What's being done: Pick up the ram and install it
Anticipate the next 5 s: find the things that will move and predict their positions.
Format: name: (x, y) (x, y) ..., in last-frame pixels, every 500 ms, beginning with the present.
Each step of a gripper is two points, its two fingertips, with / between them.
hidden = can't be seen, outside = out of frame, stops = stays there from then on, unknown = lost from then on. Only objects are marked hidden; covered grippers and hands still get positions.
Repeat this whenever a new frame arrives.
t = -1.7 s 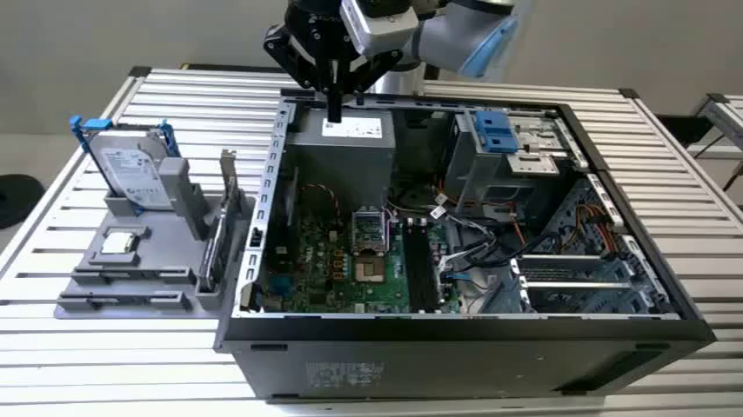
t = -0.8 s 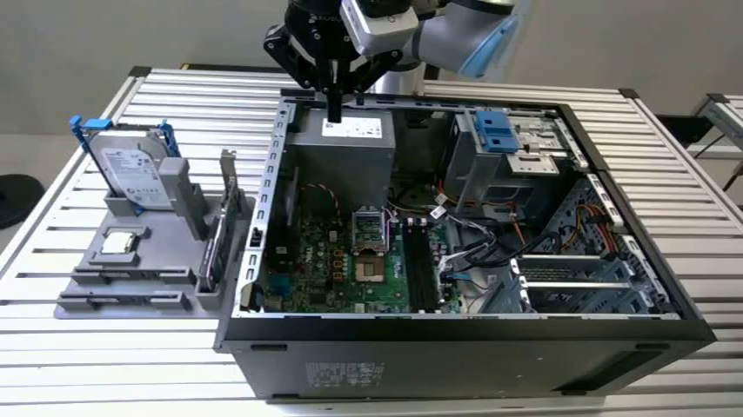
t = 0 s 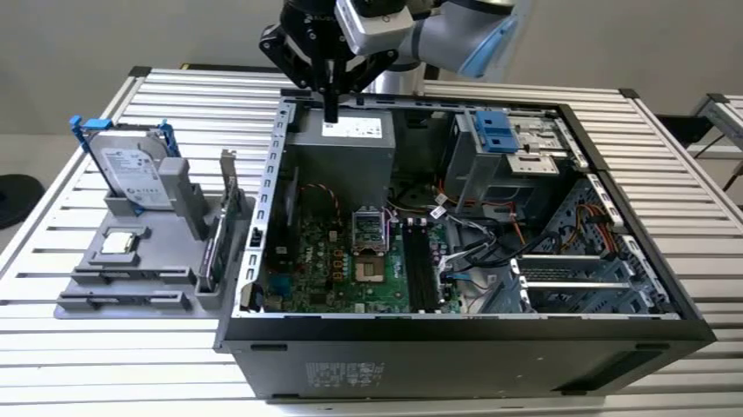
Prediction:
gripper: (333, 118)/(333, 118) (327, 117)/(327, 117) (320, 117)/(320, 117) (315, 117)/(315, 117) (311, 117)/(311, 117) (308, 117)/(308, 117) (304, 117)/(304, 117) (303, 117)/(303, 117) (301, 117)/(301, 117) (297, 117)/(297, 117) (293, 117)/(293, 117)

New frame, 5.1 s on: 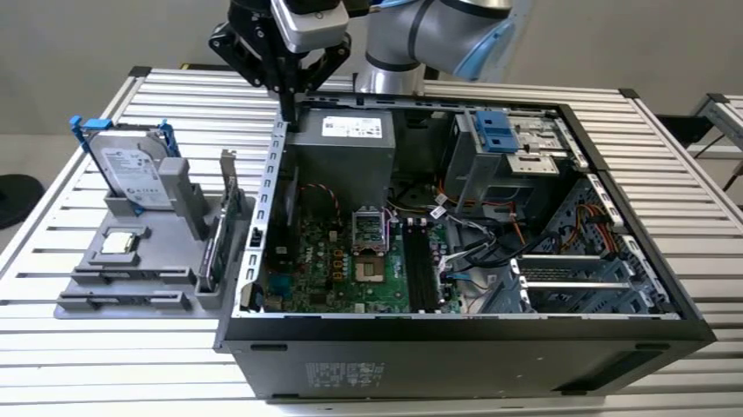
gripper: (292, 117)/(292, 117) (288, 116)/(288, 116) (284, 116)/(284, 116) (280, 116)/(280, 116) (276, 116)/(276, 116) (273, 116)/(273, 116) (270, 116)/(270, 116) (266, 116)/(266, 116) stops

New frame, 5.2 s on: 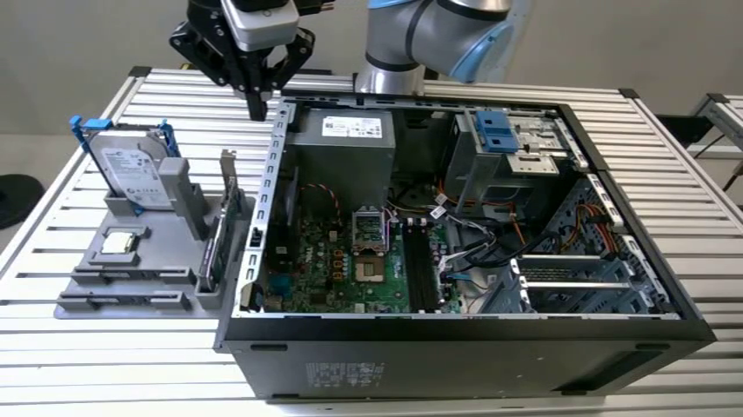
gripper: (261, 116)/(261, 116) (260, 116)/(260, 116) (256, 116)/(256, 116) (251, 115)/(251, 115) (245, 115)/(245, 115) (237, 115)/(237, 115) (230, 115)/(230, 115) (223, 115)/(223, 115) (211, 115)/(211, 115) (200, 114)/(200, 114) (187, 114)/(187, 114)

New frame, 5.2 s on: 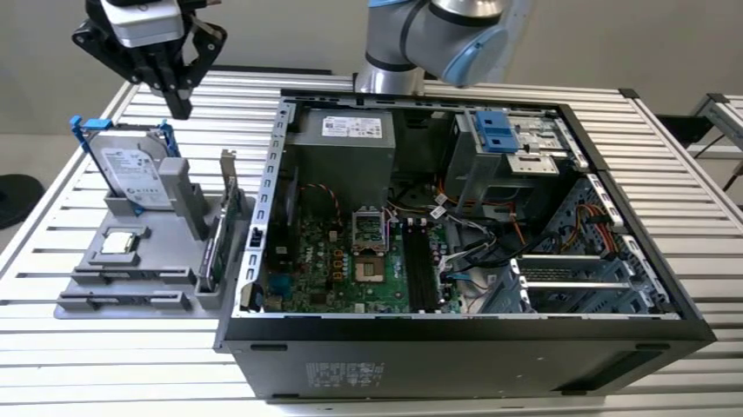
gripper: (183, 114)/(183, 114) (173, 114)/(173, 114) (164, 114)/(164, 114) (155, 113)/(155, 113) (147, 113)/(147, 113) (143, 113)/(143, 113) (141, 116)/(141, 116) (134, 130)/(134, 130) (125, 146)/(125, 146) (117, 162)/(117, 162) (107, 180)/(107, 180)

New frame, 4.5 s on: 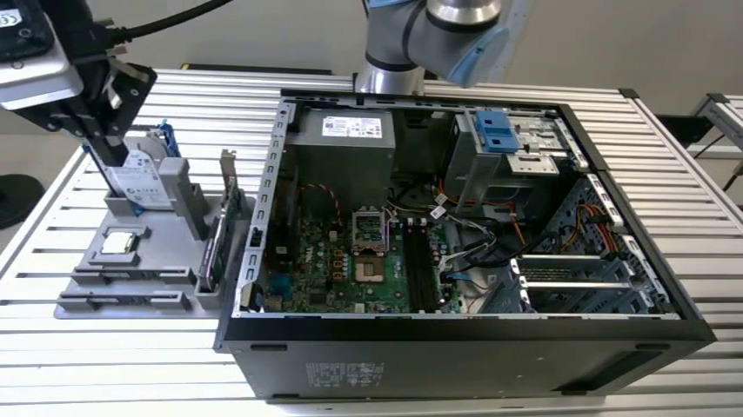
gripper: (117, 162)/(117, 162) (107, 180)/(107, 180) (98, 198)/(98, 198) (95, 204)/(95, 204) (94, 204)/(94, 204) (96, 197)/(96, 197) (83, 185)/(83, 185) (76, 184)/(76, 184) stops

